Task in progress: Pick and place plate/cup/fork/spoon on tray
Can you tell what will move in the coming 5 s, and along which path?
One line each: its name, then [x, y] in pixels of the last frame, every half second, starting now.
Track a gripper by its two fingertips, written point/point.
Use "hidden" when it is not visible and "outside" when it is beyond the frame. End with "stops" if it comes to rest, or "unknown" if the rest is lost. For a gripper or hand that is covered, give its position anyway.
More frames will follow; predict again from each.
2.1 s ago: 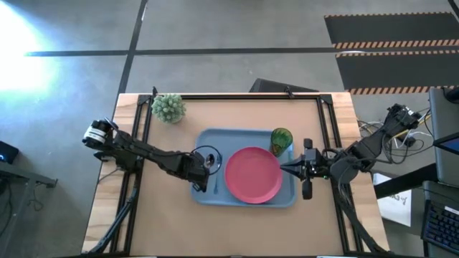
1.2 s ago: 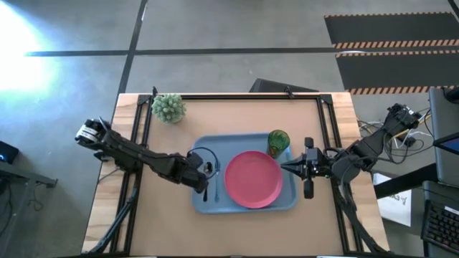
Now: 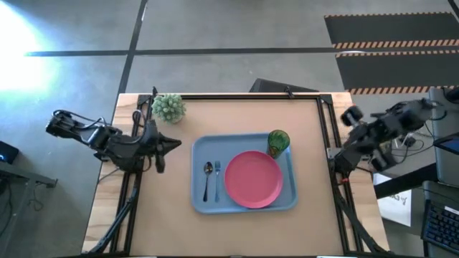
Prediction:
robot's left gripper: [179, 141]/[179, 141] [178, 152]/[178, 152] [174, 170]/[174, 170] [171, 175]/[171, 175] [168, 179]/[168, 179] [162, 185]/[162, 185] [162, 186]/[162, 186] [167, 181]/[167, 181] [168, 174]/[168, 174] [174, 154]/[174, 154] [175, 153]/[175, 153]
robot's right gripper: [344, 152]/[344, 152] [345, 150]/[345, 150] [335, 159]/[335, 159] [330, 149]/[330, 149] [331, 177]/[331, 177] [336, 194]/[336, 194] [309, 191]/[309, 191] [308, 188]/[308, 188] [305, 172]/[304, 172] [305, 168]/[304, 167] [300, 159]/[300, 158]

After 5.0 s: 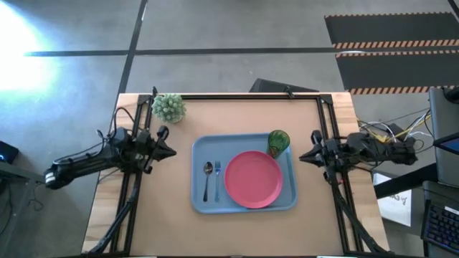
robot's left gripper: [175, 153]/[175, 153] [175, 155]/[175, 155] [181, 155]/[181, 155] [185, 148]/[185, 148] [186, 154]/[186, 154] [187, 161]/[187, 161] [184, 161]/[184, 161] [183, 166]/[183, 166] [187, 161]/[187, 161] stops
robot's right gripper: [300, 159]/[300, 158] [298, 170]/[298, 169] [298, 171]/[298, 170] [299, 171]/[298, 170] [299, 171]/[299, 170] [299, 172]/[298, 171] [298, 171]/[297, 171] stops

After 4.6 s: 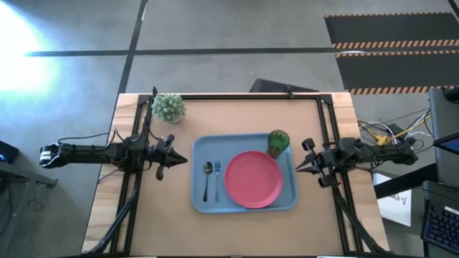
robot's left gripper: [187, 161]/[187, 161] [187, 161]/[187, 161] [187, 162]/[187, 162] [187, 162]/[187, 162] [187, 162]/[187, 162] [178, 157]/[178, 157] stops
robot's right gripper: [298, 171]/[297, 171] [295, 170]/[295, 169] [295, 170]/[295, 169] [295, 170]/[295, 169] [295, 170]/[295, 169] [295, 170]/[295, 169] [295, 170]/[294, 170] [295, 170]/[294, 170] [300, 179]/[300, 179] stops

